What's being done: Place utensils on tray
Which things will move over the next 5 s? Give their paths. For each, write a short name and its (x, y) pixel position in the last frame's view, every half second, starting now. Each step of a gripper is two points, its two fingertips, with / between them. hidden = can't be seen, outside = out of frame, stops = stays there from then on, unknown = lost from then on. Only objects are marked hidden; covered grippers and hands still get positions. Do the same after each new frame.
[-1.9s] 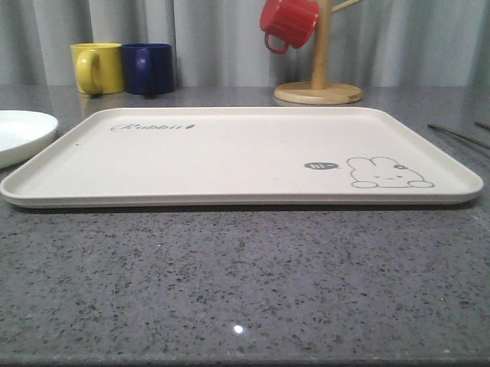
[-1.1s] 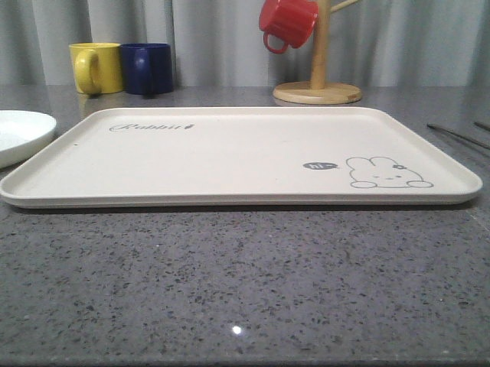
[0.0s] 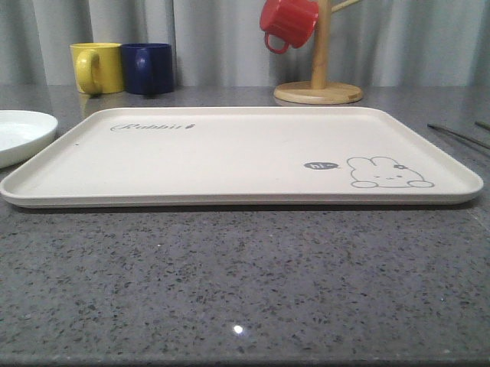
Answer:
white round plate: (21, 138) (21, 138) (21, 138) (21, 138) (22, 115) (23, 87) (33, 70) (86, 98) (138, 127) (161, 141) (162, 142)
robot's left gripper: outside outside outside outside outside outside outside (95, 99)/(96, 99) (132, 153)/(133, 153) (124, 154)/(144, 147) (100, 48)/(123, 37)

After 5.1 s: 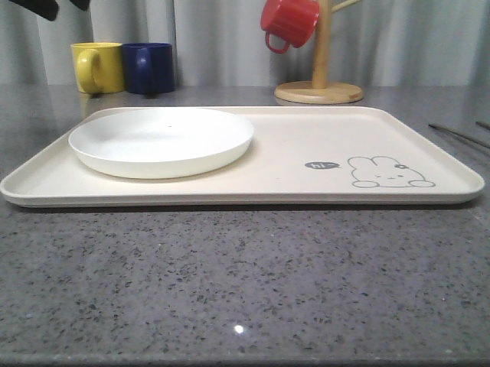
metal fork: (465, 138) (465, 138) (465, 138) (465, 138) (465, 138) (465, 138) (465, 138) (465, 138) (465, 138) (465, 138) (465, 128)
robot's left gripper: (80, 32)/(104, 21) outside outside stops
robot's right gripper: outside outside outside outside outside outside outside outside (480, 101)/outside (470, 154)/outside (482, 150)/(488, 150)

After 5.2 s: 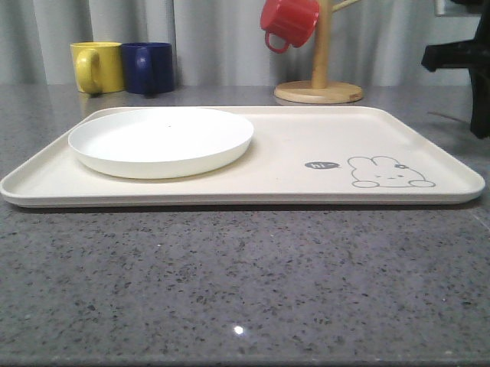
metal fork: (465, 122) (395, 88) (321, 140) (302, 154) stops
pair of metal chopsticks: hidden (484, 126) (484, 126) (484, 126) (484, 126) (484, 126) (484, 126) (484, 126) (484, 126) (484, 121) (485, 98)
robot's right gripper: (483, 133)/(488, 133) (372, 87)/(378, 87) (293, 151)/(299, 151) (284, 158)/(290, 158) (273, 154)/(301, 155) (380, 58)/(412, 56) outside outside outside outside outside

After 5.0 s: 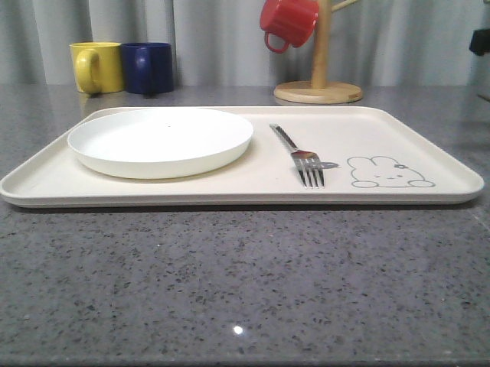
pair of metal chopsticks: (485, 98) (408, 104) (347, 147) (341, 158) stops
robot's right gripper: outside (386, 101)/(398, 101) (331, 146)/(342, 146) (323, 155)/(347, 156) (338, 101)/(372, 100) outside outside outside outside (463, 75)/(470, 75) (376, 132)/(382, 132)

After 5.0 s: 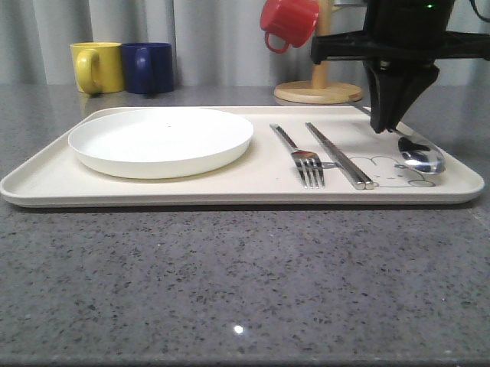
metal spoon: (403, 140) (400, 158) stops
robot's right gripper: (376, 132)/(382, 132) (374, 152)/(380, 151) (369, 143)/(401, 140) (444, 29)/(479, 27) outside outside stops

